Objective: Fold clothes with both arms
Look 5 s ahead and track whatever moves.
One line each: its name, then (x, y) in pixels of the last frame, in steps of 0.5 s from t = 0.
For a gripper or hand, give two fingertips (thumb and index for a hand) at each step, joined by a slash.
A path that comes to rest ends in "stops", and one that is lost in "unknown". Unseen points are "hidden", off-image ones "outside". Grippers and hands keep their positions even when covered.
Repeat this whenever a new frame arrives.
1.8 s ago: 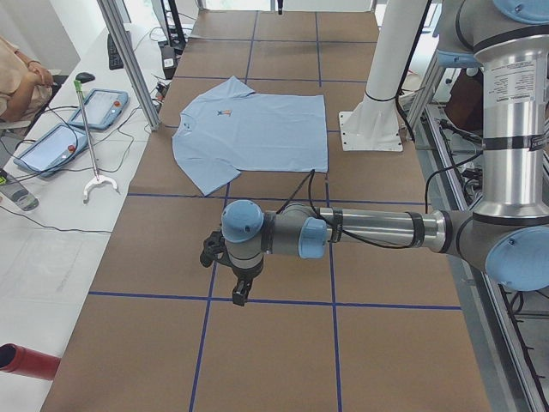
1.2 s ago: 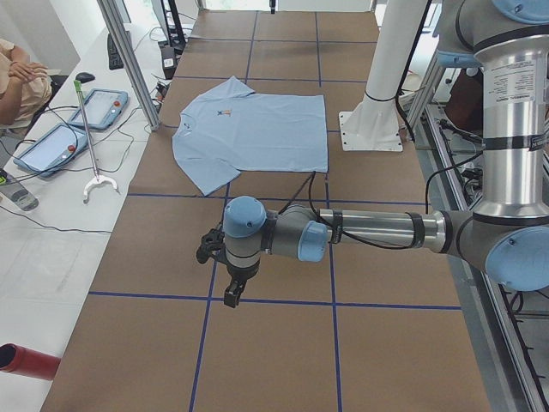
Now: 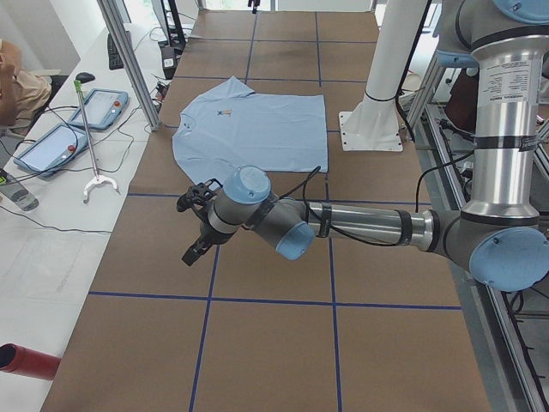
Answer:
human hand on the left: (7, 57)/(3, 46) (9, 58)/(9, 50) (12, 60)/(15, 53) (15, 62)/(21, 57) (15, 63)/(21, 57) (15, 63)/(21, 58) (17, 64)/(24, 62) (19, 64)/(28, 70) (20, 65)/(29, 72) (22, 67)/(31, 74) (27, 72)/(35, 79)
robot's left gripper: (192, 264)/(214, 243) (184, 252)/(209, 234) stops
robot's right gripper: (255, 15)/(251, 9) (249, 42)/(249, 36) (237, 68)/(238, 62) (235, 79)/(236, 74) (235, 80)/(236, 77) (235, 79)/(235, 78) (232, 79)/(232, 79) (227, 78)/(227, 78) (225, 95)/(225, 95) (225, 101)/(225, 101) (222, 103)/(223, 101)

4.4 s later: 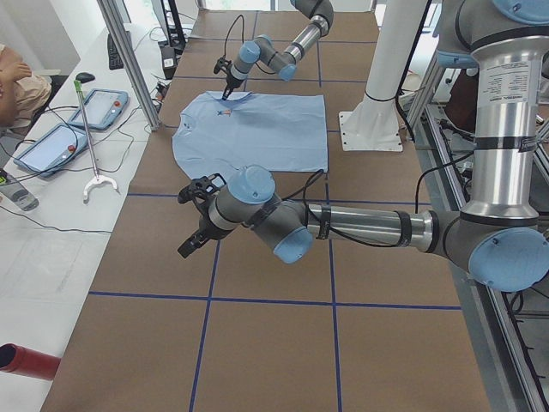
human hand on the left: (21, 66)/(30, 73) (26, 71)/(34, 78) (31, 75)/(39, 82) (36, 80)/(43, 87) (30, 78)/(37, 85) (24, 76)/(30, 83) (22, 75)/(28, 82) stops
human hand on the right: (15, 59)/(22, 65) (13, 64)/(18, 71) (10, 69)/(14, 76) (7, 74)/(9, 82) (8, 68)/(13, 74) (9, 61)/(16, 67) (23, 59)/(31, 61) (41, 57)/(49, 55) (46, 65)/(56, 66) (50, 74)/(61, 78) (51, 76)/(63, 82)
robot's left gripper: (185, 252)/(209, 234) (185, 253)/(209, 234) (183, 248)/(208, 230) (187, 217)/(206, 198) (200, 188)/(205, 172) (200, 188)/(203, 176) (198, 192)/(200, 181) (204, 194)/(206, 183) (205, 195)/(207, 185) (205, 188)/(205, 187) (207, 172)/(207, 172)
robot's right gripper: (225, 101)/(225, 101) (223, 102)/(224, 102) (216, 101)/(221, 93) (219, 64)/(221, 54) (226, 31)/(226, 23) (231, 22)/(229, 14) stops

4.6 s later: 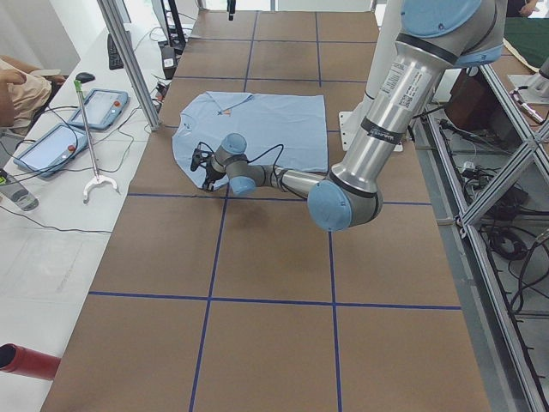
robot's left gripper: (205, 185)/(205, 185) (210, 165)/(210, 165) (218, 147)/(218, 147) (216, 145)/(216, 145) (220, 145)/(221, 137) (239, 144)/(243, 127) (275, 144)/(277, 126) (309, 157)/(308, 138) (327, 164)/(324, 153) (327, 168)/(325, 157) (327, 170)/(325, 160)
robot's right gripper: (232, 23)/(230, 15) (232, 22)/(230, 14) (232, 22)/(230, 14) (232, 23)/(230, 15) (236, 27)/(234, 19) (257, 47)/(258, 42) (291, 68)/(294, 63) (313, 77)/(316, 72) stops

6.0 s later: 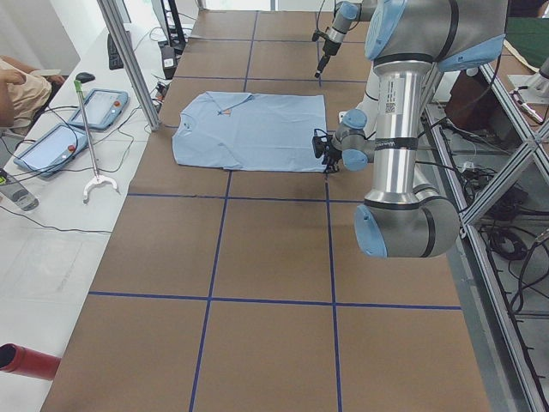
robot's left gripper: (325, 173)/(323, 164) (325, 173)/(324, 167) (326, 171)/(325, 166) (324, 166)/(324, 166) (324, 165)/(324, 164) (324, 160)/(324, 160) (324, 160)/(324, 160) (324, 159)/(324, 159) (325, 158)/(325, 158) (335, 131)/(335, 131) (342, 100)/(342, 100)
robot's right gripper: (316, 78)/(320, 74) (317, 79)/(320, 74) (317, 80)/(320, 75) (317, 81)/(320, 77) (319, 93)/(324, 88) (319, 98)/(324, 93) (319, 99)/(324, 94) (318, 99)/(322, 96) (319, 97)/(320, 97) (327, 73)/(327, 73) (327, 54)/(327, 54)

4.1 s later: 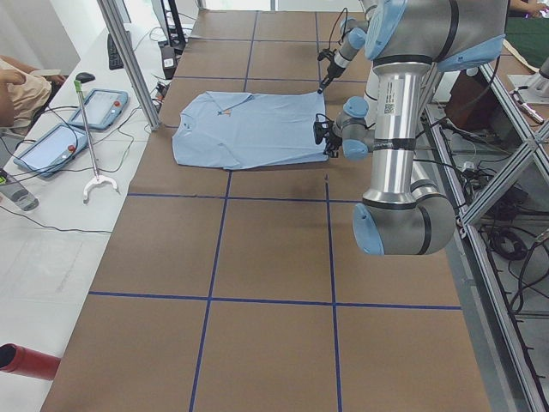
robot's left gripper: (325, 156)/(325, 156) (339, 123)/(339, 123) (337, 99)/(337, 98) (292, 105)/(292, 104) (257, 119)/(257, 118) (232, 137)/(232, 137) (217, 154)/(217, 154) (214, 163)/(214, 162) (215, 162)/(215, 161) (224, 164)/(228, 152) (260, 171)/(265, 154)
robot's right gripper: (319, 96)/(320, 96) (329, 67)/(329, 66) (324, 52)/(324, 52) (296, 46)/(297, 46) (270, 54)/(270, 53) (248, 72)/(248, 72) (239, 89)/(239, 88) (238, 92)/(238, 91) (237, 91)/(238, 91) (234, 91)/(239, 84) (234, 90)/(240, 81)

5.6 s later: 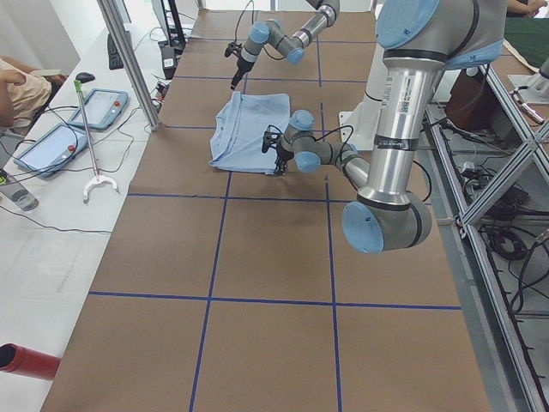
light blue T-shirt: (252, 136) (252, 136) (252, 136) (246, 141) (235, 151) (225, 160) (223, 161) stops
robot's left gripper: (276, 174)/(277, 164) (278, 174)/(279, 166) (280, 170)/(280, 170) (252, 183)/(252, 183) (190, 194)/(190, 194) (167, 193)/(168, 192) (173, 186)/(184, 173) (175, 183)/(187, 169) stops
robot's right gripper: (234, 90)/(240, 81) (234, 90)/(240, 81) (234, 91)/(240, 81) (234, 91)/(240, 81) (234, 91)/(240, 81) (235, 93)/(241, 83) (233, 107)/(240, 98) (229, 123)/(236, 113) (232, 128)/(238, 120) (236, 130)/(240, 124) (238, 131)/(241, 126)

